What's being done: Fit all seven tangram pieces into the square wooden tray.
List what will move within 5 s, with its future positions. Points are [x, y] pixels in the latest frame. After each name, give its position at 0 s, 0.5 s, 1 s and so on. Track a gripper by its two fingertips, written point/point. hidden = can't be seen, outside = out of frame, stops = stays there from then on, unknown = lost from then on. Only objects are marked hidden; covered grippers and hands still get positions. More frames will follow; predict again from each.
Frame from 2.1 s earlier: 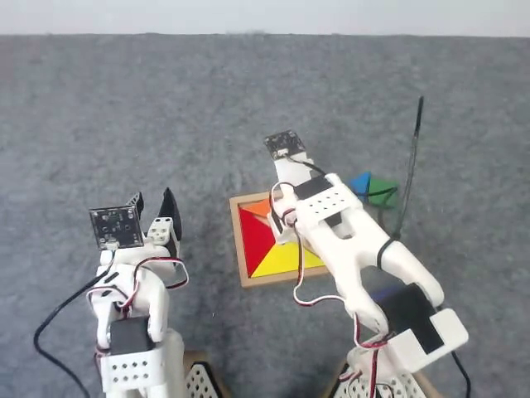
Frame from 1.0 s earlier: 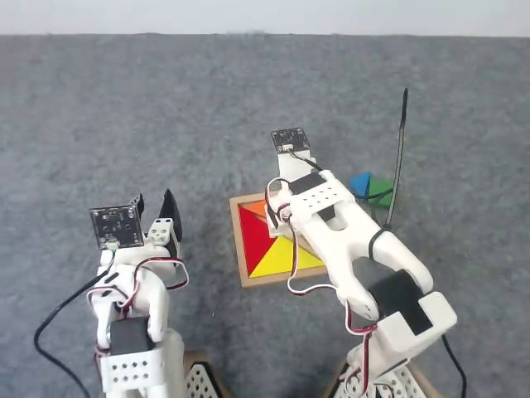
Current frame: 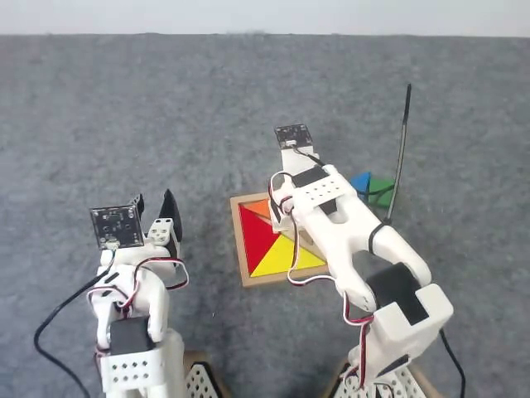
small tan triangle: [301, 232] [301, 232] [301, 232] hidden hidden hidden hidden hidden hidden [291, 227] [291, 227]
right gripper: [293, 225]/[311, 221] [297, 224]/[314, 220] [294, 227]/[310, 220] [289, 232]/[301, 219] [289, 234]/[295, 217] [292, 233]/[295, 216] [293, 232]/[295, 214] [306, 227]/[310, 208] [336, 215]/[345, 199] [361, 208]/[375, 197] [359, 204]/[373, 197]

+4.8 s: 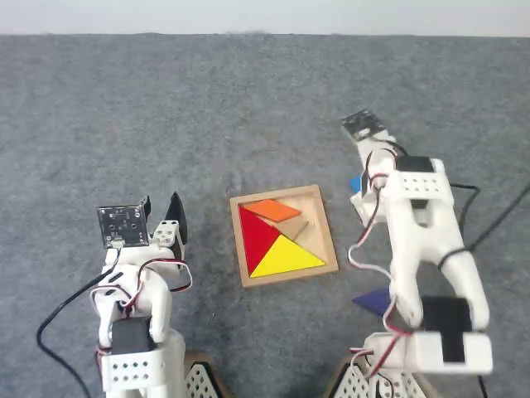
square wooden tray: [282, 235] [282, 235] [282, 235] [282, 235] [279, 233] [272, 230] stops
large red triangle: [256, 239] [256, 239] [256, 239] [256, 239] [252, 238] [247, 235] stops
large yellow triangle: [286, 259] [286, 259] [286, 259] [286, 259] [283, 256] [277, 252] stops
orange parallelogram: [272, 210] [272, 210] [272, 210] [272, 210] [266, 208] [258, 206] [254, 204] [254, 204] [253, 205] [252, 207] [250, 210]
small tan triangle: [291, 227] [291, 227] [291, 227] [291, 227] [287, 224] [281, 218] [274, 217] [274, 217] [275, 219] [276, 221] [275, 223]
right gripper: [372, 209]/[387, 201] [340, 197]/[354, 189] [326, 210]/[336, 203] [311, 223]/[319, 216] [298, 223]/[304, 216] [284, 214]/[290, 208] [279, 204]/[285, 198] [287, 199]/[293, 193] [282, 190]/[288, 184] [269, 198]/[275, 192] [263, 200]/[269, 195]

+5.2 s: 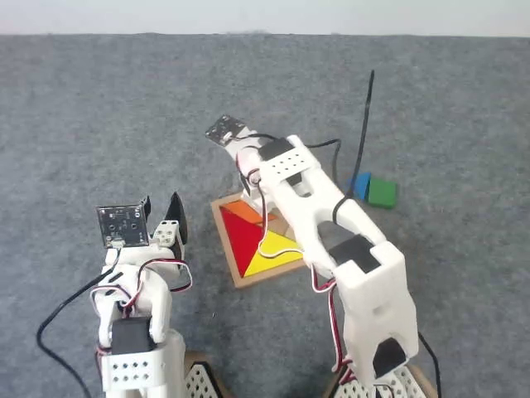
orange parallelogram: [248, 212] [246, 214] [246, 215] [246, 215] [248, 216] [250, 217] [252, 219] [252, 219] [250, 219] [252, 215] [264, 194]
right gripper: [259, 203]/[265, 197] [263, 191]/[270, 185] [250, 211]/[258, 201] [243, 220]/[254, 206] [244, 221]/[256, 206] [248, 219]/[260, 204] [251, 218]/[263, 203] [249, 221]/[262, 205] [247, 224]/[259, 208] [247, 222]/[259, 206] [260, 202]/[273, 187]

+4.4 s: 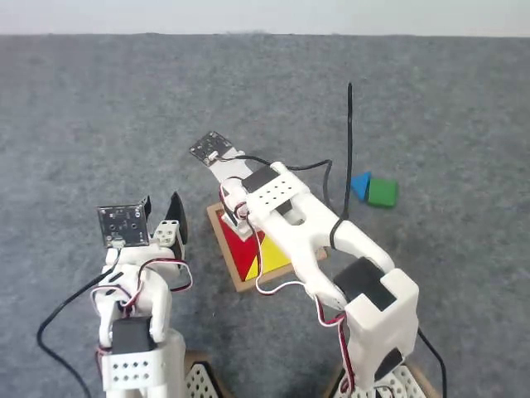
orange parallelogram: [249, 219] [262, 198] [274, 177] hidden hidden hidden hidden hidden [507, 298] [507, 298] hidden
right gripper: [244, 226]/[257, 210] [257, 206]/[270, 191] [271, 186]/[283, 172] [366, 218]/[380, 211] [481, 262]/[498, 265] [488, 265]/[504, 269] [469, 268]/[485, 269] [478, 277]/[494, 279] [495, 285]/[512, 291] [499, 287]/[517, 295] [500, 288]/[518, 293]

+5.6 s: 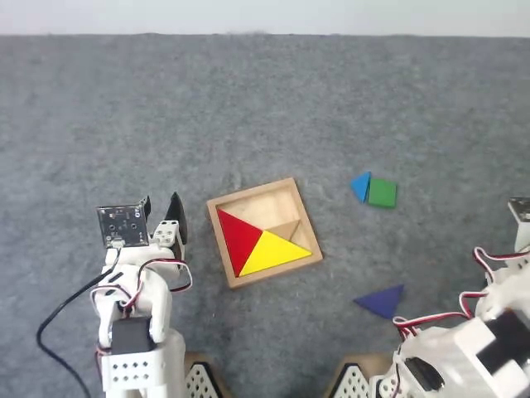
orange parallelogram: hidden hidden hidden [343, 191] hidden hidden hidden hidden [247, 209] stops
right gripper: [500, 289]/[518, 293] [496, 290]/[513, 292] [423, 242]/[439, 239] [333, 182]/[349, 173] [291, 186]/[298, 172] [259, 195]/[260, 178] [250, 205]/[249, 188] [249, 204]/[248, 186] [248, 204]/[248, 185] [285, 166]/[294, 152] [307, 166]/[318, 154]

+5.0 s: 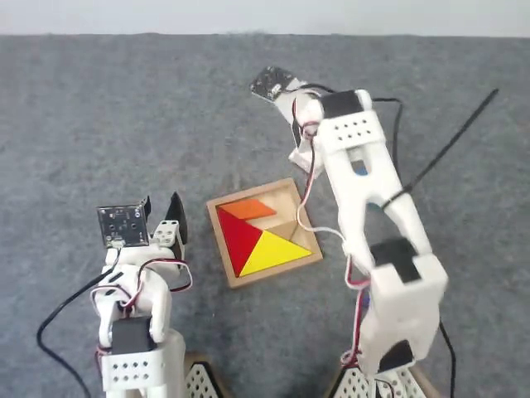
small tan triangle: [284, 230] [284, 230] [284, 230] [284, 230] [284, 230] [278, 227] [268, 223] [258, 219] [252, 220] stops
right gripper: [307, 166]/[318, 154] [324, 218]/[332, 210] [321, 221]/[328, 214] [313, 227]/[319, 221] [305, 231]/[311, 225] [295, 229]/[300, 223] [281, 226]/[286, 220] [267, 223]/[272, 217] [253, 227]/[259, 221] [341, 184]/[349, 180] [368, 186]/[378, 185]

